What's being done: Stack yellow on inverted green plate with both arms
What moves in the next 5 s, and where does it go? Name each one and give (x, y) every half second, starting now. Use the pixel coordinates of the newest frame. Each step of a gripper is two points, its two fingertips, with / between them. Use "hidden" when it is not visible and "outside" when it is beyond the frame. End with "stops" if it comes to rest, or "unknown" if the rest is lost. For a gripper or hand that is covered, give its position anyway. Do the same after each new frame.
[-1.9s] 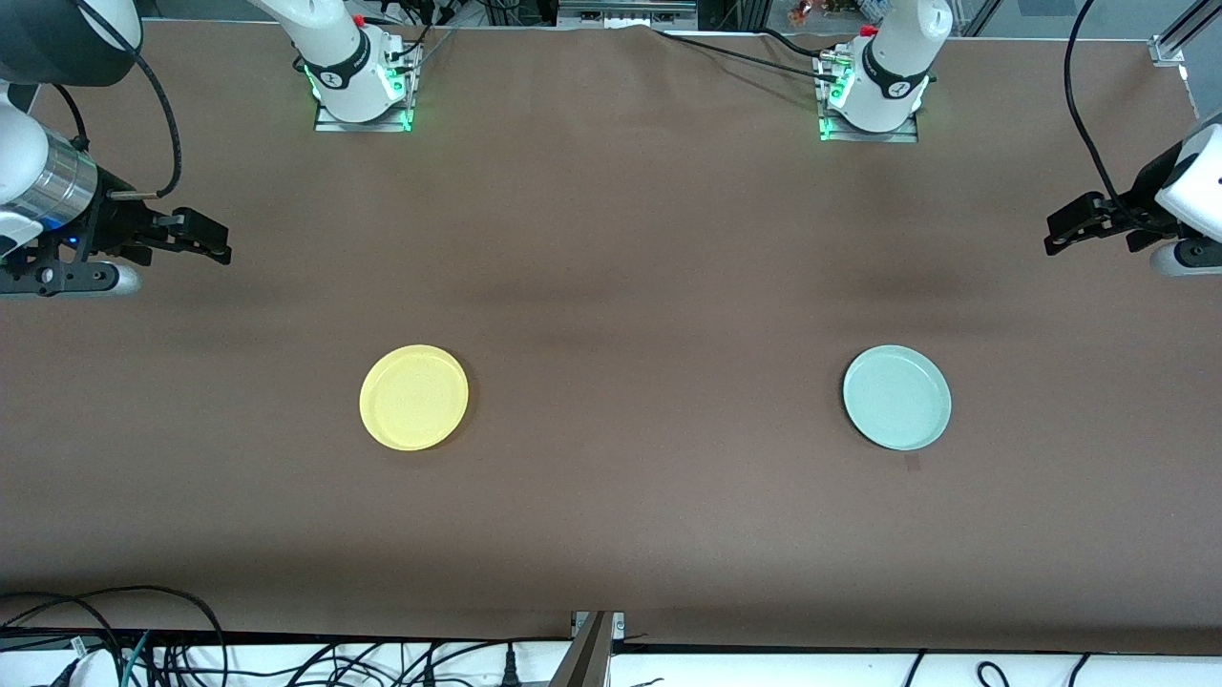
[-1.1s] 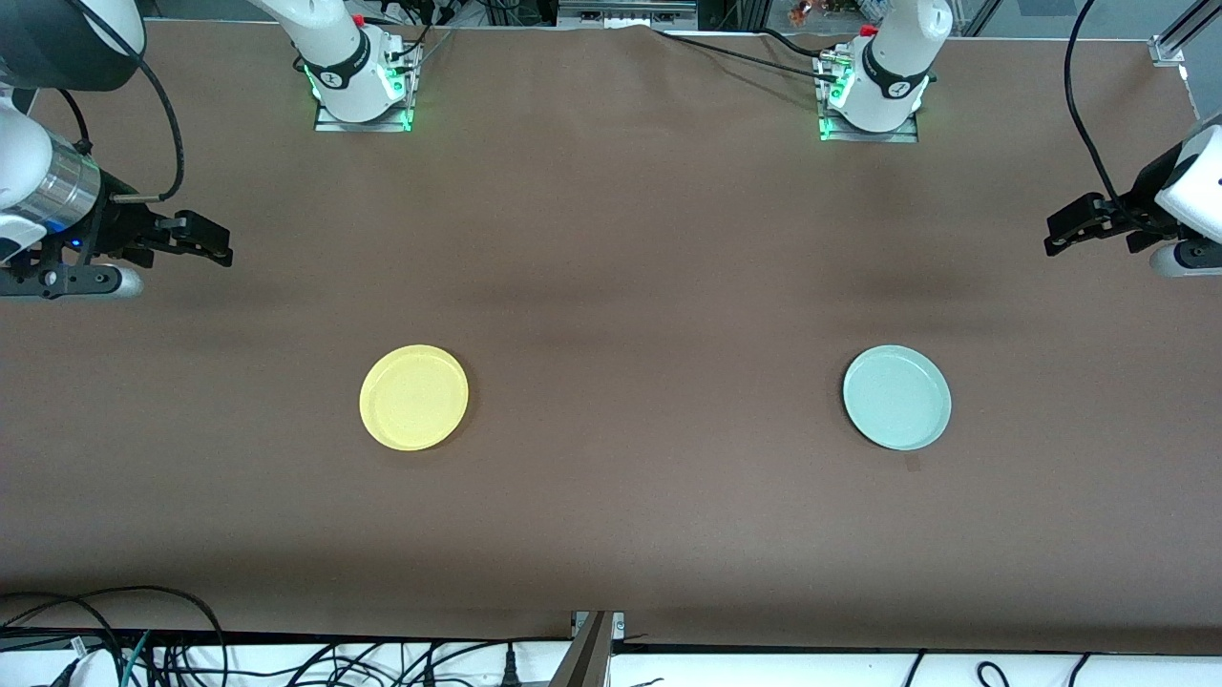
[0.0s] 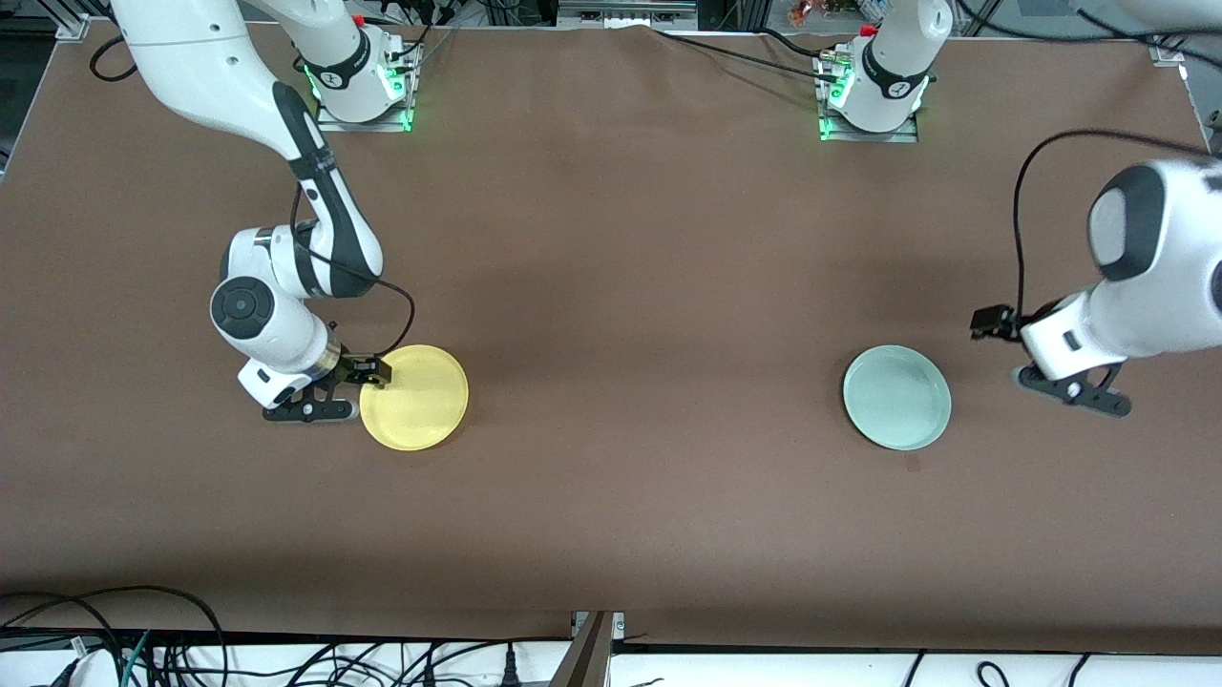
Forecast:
yellow plate: (414, 397) (416, 397) (402, 392) (375, 380) (364, 374) (366, 374) (368, 373) (368, 372) (369, 372) (369, 372) (391, 371)
pale green plate: (897, 397) (897, 397) (897, 397) (898, 398) (906, 396) (918, 390) (851, 368) (778, 346) (742, 333) (717, 328) (712, 332)
robot's left gripper: (978, 333)/(1039, 352) (944, 395)/(990, 427) (924, 408)/(955, 435) (937, 424)/(940, 426) (954, 445)/(955, 446) (946, 434)/(947, 436) (860, 384)/(861, 386) (788, 349)/(788, 349) (752, 323)/(753, 323) (658, 313)/(682, 317) (634, 329)/(682, 331)
robot's right gripper: (327, 386)/(378, 385) (352, 393)/(378, 393) (354, 392)/(355, 392) (306, 383)/(307, 383) (298, 379)/(299, 379) (300, 378)/(302, 378) (301, 378)/(303, 378) (303, 378)/(304, 378) stops

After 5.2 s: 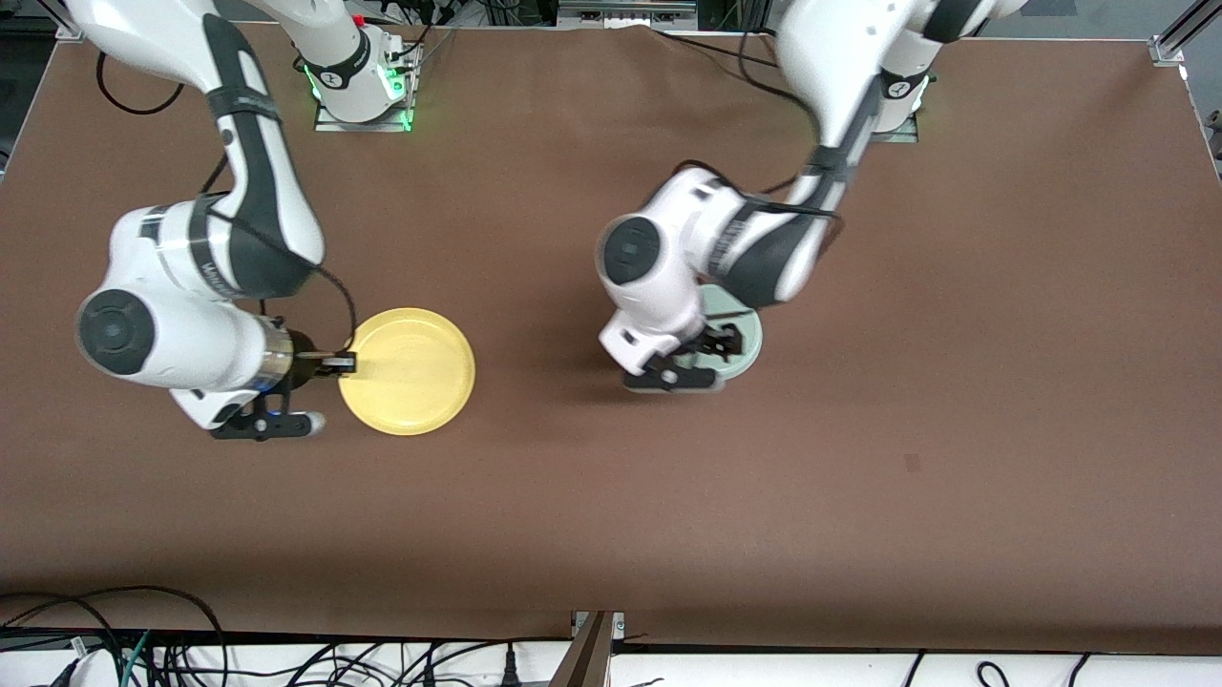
yellow plate: (407, 370) (531, 359) (627, 338) (701, 321) (710, 313) stops
robot's left gripper: (668, 355)/(724, 354) (831, 394)/(899, 395) (968, 404)/(1041, 401) (1047, 381)/(1125, 373) (1013, 295)/(1091, 293) (1016, 285)/(1094, 283) (1012, 243)/(1090, 242) (1008, 238)/(1085, 236) stops
robot's right gripper: (342, 371)/(344, 371) (470, 350)/(472, 350) (596, 317)/(598, 317) (652, 303)/(653, 303) (659, 296)/(661, 297) (662, 300)/(663, 300) (658, 309)/(668, 311) (559, 320)/(607, 337) (344, 285)/(402, 305) (187, 223)/(254, 234) (143, 213)/(218, 214)

